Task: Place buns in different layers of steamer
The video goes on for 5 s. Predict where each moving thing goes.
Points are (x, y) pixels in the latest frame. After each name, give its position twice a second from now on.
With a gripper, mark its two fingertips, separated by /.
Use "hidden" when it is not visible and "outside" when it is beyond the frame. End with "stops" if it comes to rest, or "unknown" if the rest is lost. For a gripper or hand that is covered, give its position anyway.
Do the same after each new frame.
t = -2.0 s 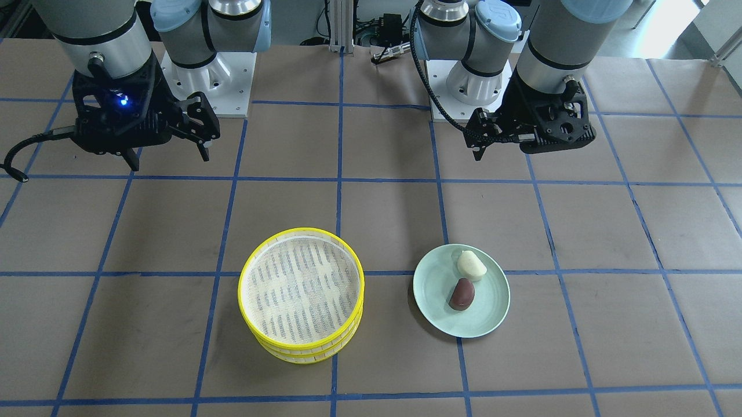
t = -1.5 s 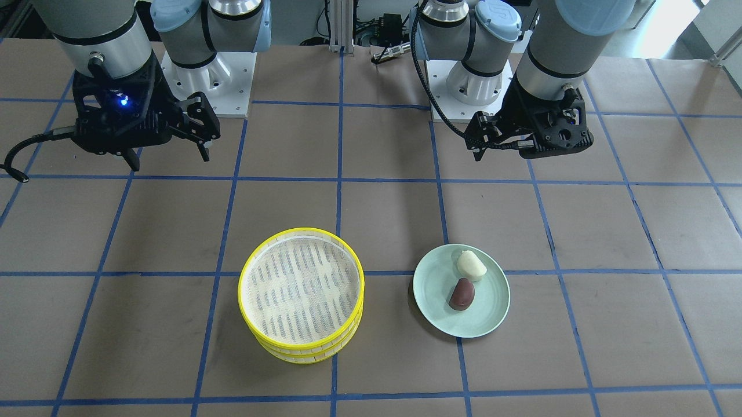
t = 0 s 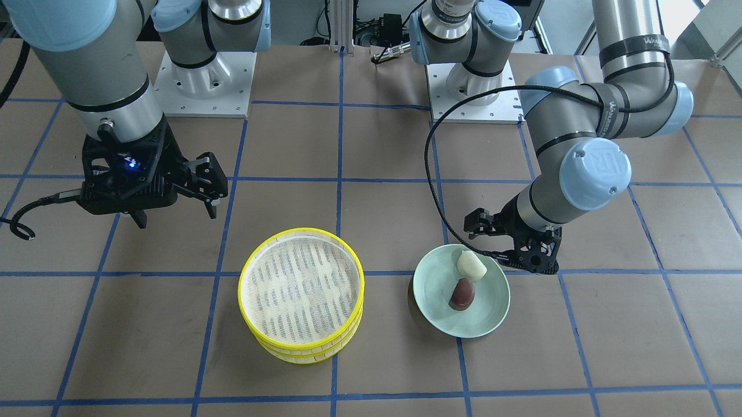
yellow-rimmed steamer layer: (301, 291) (301, 291) (301, 291) (301, 291) (301, 291) (301, 291) (301, 291) (299, 289) (296, 288) (244, 274) (178, 257)
white bun: (471, 264) (471, 264) (471, 264) (471, 264) (471, 264) (471, 265) (471, 267) hidden hidden hidden (440, 253)
robot's left gripper: (513, 249)/(470, 241) (504, 265)/(464, 257) (497, 268)/(458, 260) (495, 269)/(456, 261) (497, 275)/(458, 267) (494, 276)/(455, 265) (490, 273)/(454, 262) (477, 271)/(467, 268) (489, 257)/(482, 255) (486, 247)/(481, 245) (447, 252)/(441, 250)
robot's right gripper: (212, 215)/(148, 223) (213, 215)/(150, 223) (243, 246)/(185, 252) (267, 286)/(214, 289) (271, 296)/(222, 297) (265, 299)/(222, 300) (256, 300)/(234, 301) (248, 300)/(240, 300) (240, 294)/(234, 294) (203, 281)/(197, 281) (105, 261)/(99, 262)

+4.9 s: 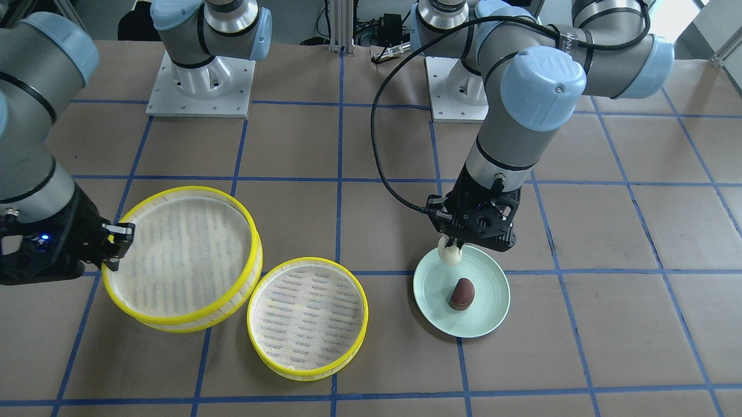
yellow-rimmed steamer layer: (182, 258) (162, 250) (142, 242) (132, 238) (132, 239) (140, 242) (181, 257) (255, 289) (297, 307) (300, 305) (304, 304)
white bun: (450, 249) (397, 273) (344, 297) (318, 317) (322, 333) (333, 331) (340, 330) hidden hidden hidden hidden
robot's left gripper: (456, 249)/(450, 247) (393, 270)/(388, 268) (340, 296)/(335, 293) (317, 312)/(312, 310) (330, 315)/(298, 301) (382, 286)/(333, 269) (471, 280)/(422, 268) (508, 279)/(462, 265) (492, 292)/(451, 277) (487, 297)/(447, 282) (479, 295)/(449, 284)
robot's right gripper: (123, 267)/(117, 268) (64, 244)/(58, 245) (61, 244)/(55, 245) (61, 246)/(55, 246) (62, 247)/(56, 248) (66, 247)/(59, 247) (131, 261)/(125, 261) (215, 292)/(209, 291) (238, 306)/(233, 305) (243, 300)/(238, 299) (246, 297)/(241, 297)

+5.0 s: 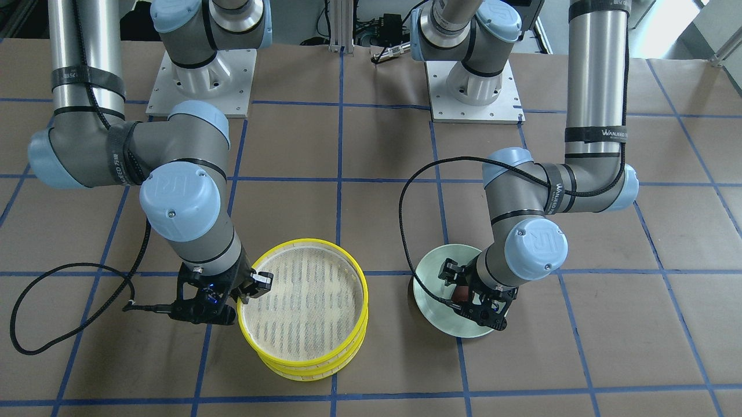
brown bun: (461, 294) hidden hidden hidden (485, 286) (451, 283) (416, 280) (375, 281) (318, 297) (308, 303) (309, 308)
robot's left gripper: (478, 294)/(450, 284) (474, 292)/(464, 288) (487, 283)/(481, 281) (492, 280)/(487, 278) (492, 280)/(486, 278) (486, 278)/(480, 276) (439, 277)/(432, 275) (370, 278)/(363, 276) (324, 297)/(318, 294) (319, 302)/(306, 296) (350, 287)/(302, 268)
robot's right gripper: (246, 297)/(241, 297) (247, 298)/(242, 297) (248, 298)/(243, 298) (250, 298)/(245, 297) (254, 298)/(242, 297) (255, 291)/(229, 290) (198, 234)/(165, 234) (160, 184)/(122, 184) (159, 176)/(120, 176) stops

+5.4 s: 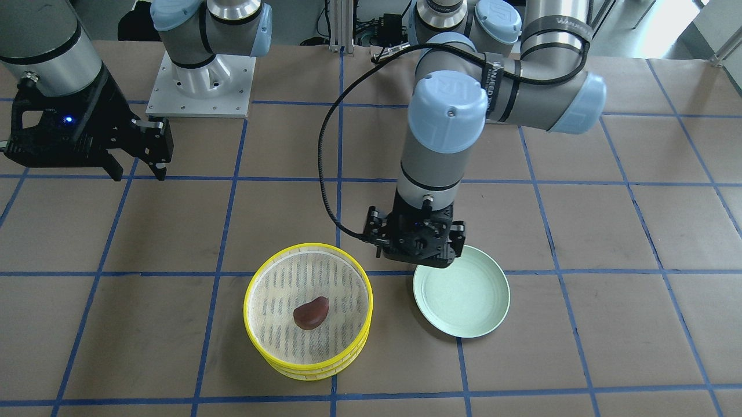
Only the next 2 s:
robot's left gripper: (431, 264)/(379, 256) (515, 208)/(463, 209) (519, 164)/(465, 165) (513, 160)/(460, 160) (513, 159)/(461, 159)
robot's right gripper: (162, 176)/(123, 177) (169, 174)/(122, 175) (188, 169)/(128, 171) (204, 167)/(142, 170) (205, 168)/(144, 171)

